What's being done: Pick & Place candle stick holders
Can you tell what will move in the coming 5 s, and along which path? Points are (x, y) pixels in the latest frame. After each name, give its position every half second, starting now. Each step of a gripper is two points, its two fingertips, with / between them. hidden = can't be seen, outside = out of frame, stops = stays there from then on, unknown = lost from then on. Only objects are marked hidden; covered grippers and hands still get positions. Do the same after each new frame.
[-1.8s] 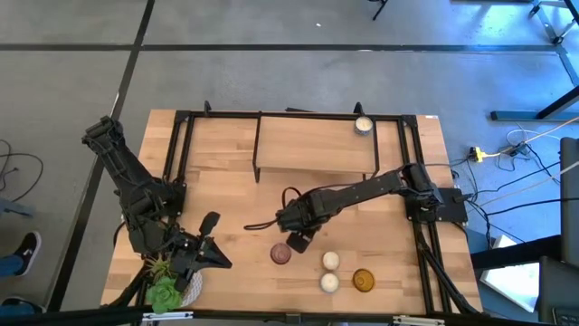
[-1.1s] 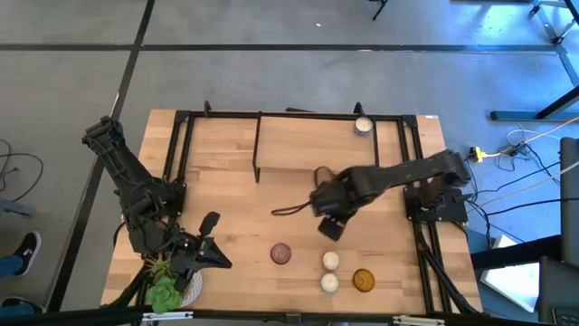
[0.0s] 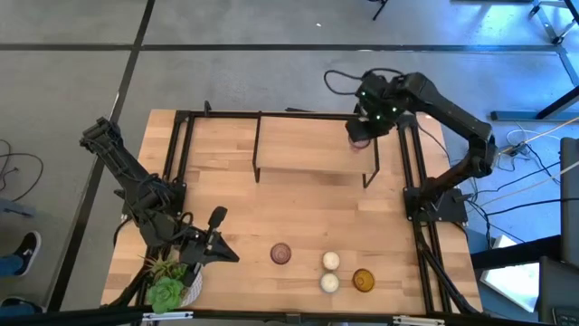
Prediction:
pink glass candle holder: (358, 142) (370, 150) (371, 152) (368, 152) stops
robot's right gripper: (363, 139)/(364, 139) (377, 146)/(378, 146) (374, 147)/(376, 147) (371, 148)/(373, 148) (369, 149)/(371, 149) (368, 149)/(371, 148) (367, 148)/(372, 146) (364, 143)/(371, 140) (367, 139)/(373, 136) (338, 155)/(344, 150) (344, 156)/(350, 151)

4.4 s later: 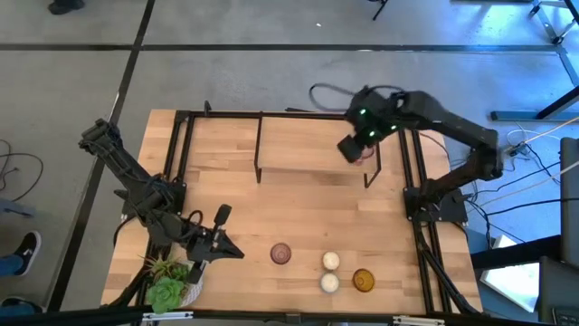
robot's left gripper: (244, 257)/(244, 257) (246, 257)/(246, 258) (246, 257)/(246, 258) (246, 257)/(246, 258) (246, 257)/(246, 258) (246, 258)/(246, 259) (247, 257)/(247, 257) (251, 252)/(251, 252) (255, 249)/(255, 249) (253, 253)/(253, 253) (250, 257)/(250, 257)
robot's right gripper: (340, 151)/(345, 146) (342, 156)/(348, 151) (348, 157)/(353, 151) (350, 156)/(356, 150) (312, 188)/(313, 180) (343, 226)/(346, 216) (367, 282)/(368, 272) (364, 319)/(362, 309) (339, 318)/(338, 308) (325, 256)/(329, 248) (332, 267)/(335, 258)

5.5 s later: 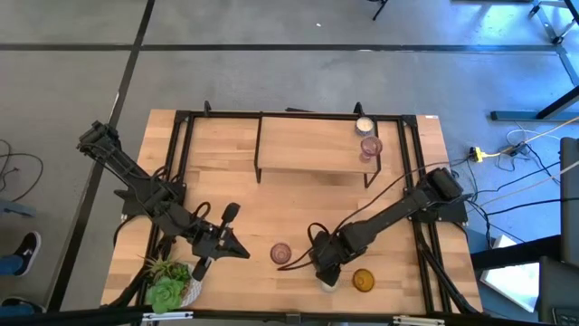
robot's right gripper: (329, 268)/(336, 256) (320, 262)/(327, 249) (328, 263)/(337, 250) (327, 268)/(335, 255) (330, 265)/(342, 245) (324, 269)/(336, 249) (329, 262)/(342, 242) (328, 262)/(341, 242) (324, 265)/(336, 246) stops

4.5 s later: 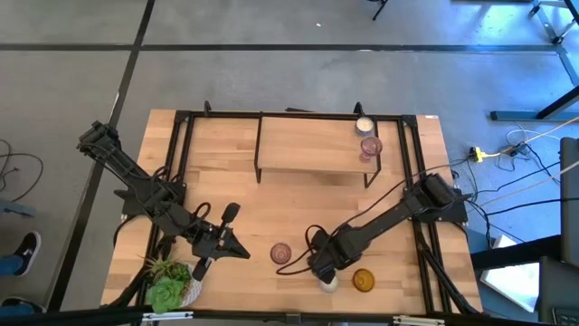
small white candle: hidden hidden hidden (204, 166) (198, 157) (196, 154) (196, 154) (196, 154) (196, 154) hidden hidden
robot's left gripper: (250, 257)/(250, 257) (250, 257)/(250, 257) (250, 257)/(250, 257) (250, 257)/(250, 257) (250, 257)/(250, 257) (253, 250)/(253, 250) (238, 159)/(238, 159) (200, 131)/(200, 131) (190, 138)/(190, 139) (182, 146)/(182, 147) (188, 155)/(189, 155)
robot's right gripper: (325, 265)/(337, 246) (323, 269)/(335, 250) (326, 265)/(337, 250) (329, 259)/(333, 253) (328, 258)/(332, 253) (328, 258)/(331, 252) (313, 248)/(316, 241) (295, 236)/(298, 229) (285, 214)/(289, 207) (298, 194)/(302, 187) (301, 201)/(305, 194)

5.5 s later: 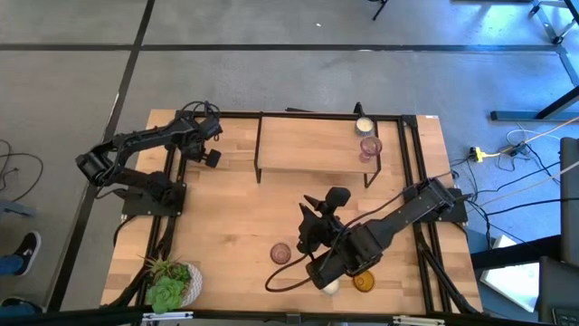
robot's left gripper: (195, 157)/(195, 157) (201, 159)/(201, 159) (207, 153)/(207, 153) (207, 153)/(211, 156) (199, 157)/(207, 160) (199, 158)/(207, 161) (200, 159)/(206, 162) (201, 161)/(206, 163) (200, 163)/(205, 165) (202, 164)/(204, 165) (207, 168)/(207, 169)

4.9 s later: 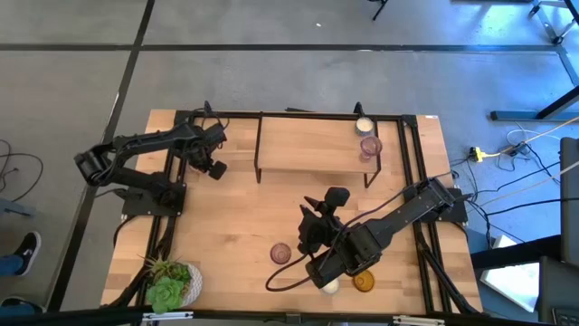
robot's left gripper: (205, 169)/(205, 169) (217, 159)/(218, 159) (250, 159)/(250, 159) (285, 146)/(285, 146) (290, 156)/(290, 156) (294, 161)/(294, 161) (294, 160)/(294, 161) (291, 161)/(291, 161) (289, 162)/(289, 162) (290, 156)/(290, 156) (287, 152)/(288, 158)
robot's right gripper: (302, 204)/(305, 197) (306, 208)/(309, 201) (319, 239)/(323, 231) (334, 249)/(339, 242) (323, 251)/(327, 245) (318, 253)/(322, 247) stops

